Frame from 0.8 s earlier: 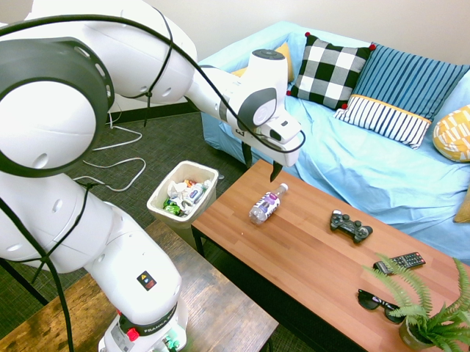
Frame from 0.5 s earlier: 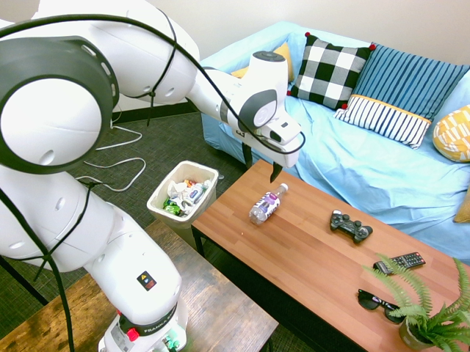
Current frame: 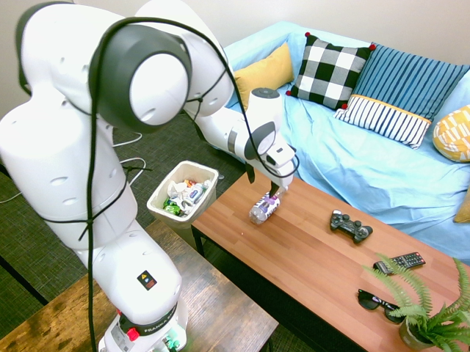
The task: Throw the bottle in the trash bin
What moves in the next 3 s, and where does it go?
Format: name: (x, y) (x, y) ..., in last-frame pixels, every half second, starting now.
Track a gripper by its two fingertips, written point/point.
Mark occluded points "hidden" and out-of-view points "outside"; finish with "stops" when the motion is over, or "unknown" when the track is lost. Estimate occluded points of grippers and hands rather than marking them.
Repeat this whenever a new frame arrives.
clear plastic bottle with purple label: (268, 204) (268, 204) (268, 205) (267, 206) (252, 197) (215, 175) (193, 162)
robot gripper: (251, 183)/(269, 198) (257, 193)/(274, 207) (259, 197)/(275, 210) (261, 201)/(274, 213) (247, 194)/(259, 204) (211, 172)/(223, 180) (189, 159)/(202, 165)

